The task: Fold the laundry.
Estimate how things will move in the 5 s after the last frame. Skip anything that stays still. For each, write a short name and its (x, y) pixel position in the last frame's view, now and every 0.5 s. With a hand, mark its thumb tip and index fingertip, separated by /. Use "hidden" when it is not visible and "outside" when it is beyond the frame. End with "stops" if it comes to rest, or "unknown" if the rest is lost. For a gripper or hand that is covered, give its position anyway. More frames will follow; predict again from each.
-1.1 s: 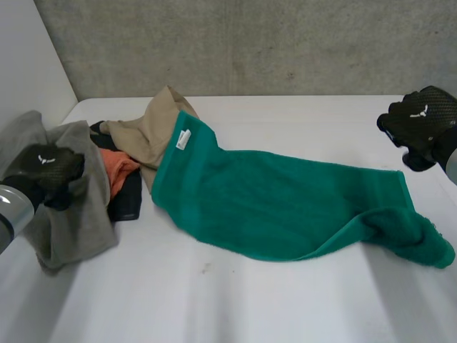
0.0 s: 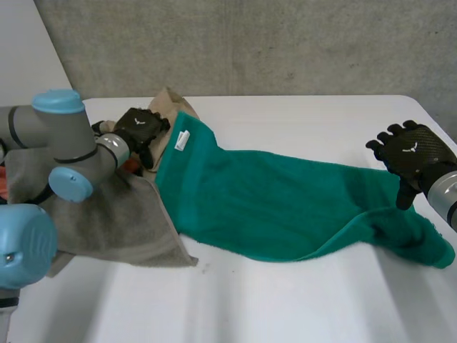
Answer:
green towel: (282, 200) (282, 202) (283, 204) (284, 204) (285, 204) (287, 203) (292, 202) (297, 200) (297, 198) (296, 199) (284, 174)
gray towel: (89, 210) (82, 202) (86, 208) (76, 206) (66, 205) (60, 203) (59, 203) (57, 202) stops
beige buttoned garment: (152, 134) (80, 87) (100, 123) (93, 119) (86, 115) (82, 114) (81, 120) (80, 126) stops
orange cloth: (113, 169) (110, 165) (112, 166) (96, 161) (79, 156) (69, 154) hidden hidden hidden hidden (63, 153)
left black-gloved robot hand: (149, 166)/(168, 128) outside (63, 126)/(73, 63) (61, 141)/(75, 91) (58, 155)/(77, 119) (80, 173)/(102, 143) (135, 194)/(161, 160) (191, 216)/(219, 178) (187, 192)/(209, 160) (177, 179)/(194, 151) (151, 202)/(171, 170)
right black-gloved robot hand: (402, 207)/(368, 145) (393, 212)/(357, 151) (388, 214)/(352, 152) (392, 212)/(355, 150) (395, 210)/(359, 148) (396, 213)/(359, 152) (394, 223)/(355, 162) (392, 233)/(351, 173) (406, 232)/(365, 171) (413, 231)/(376, 178) (399, 233)/(376, 212)

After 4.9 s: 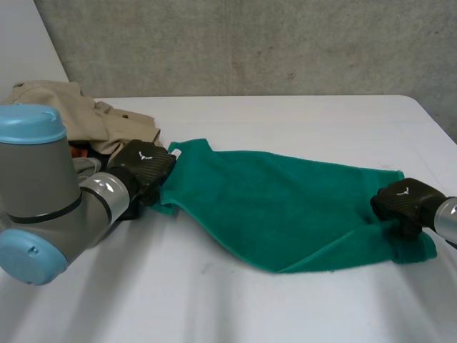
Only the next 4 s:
green towel: (292, 208) (253, 37) (259, 120) (263, 186) (263, 177) (266, 191) (295, 204) (309, 37) (281, 149)
left black-gloved robot hand: (151, 202)/(171, 170) outside outside (162, 247)/(187, 202) (146, 233)/(164, 201) (125, 261)/(148, 229) (147, 188)/(167, 154) outside (150, 217)/(169, 186)
right black-gloved robot hand: (399, 233)/(376, 212) outside outside (385, 194)/(373, 178) (394, 198)/(382, 181) (414, 208)/(398, 193) (435, 178)/(420, 158) outside (412, 188)/(398, 172)

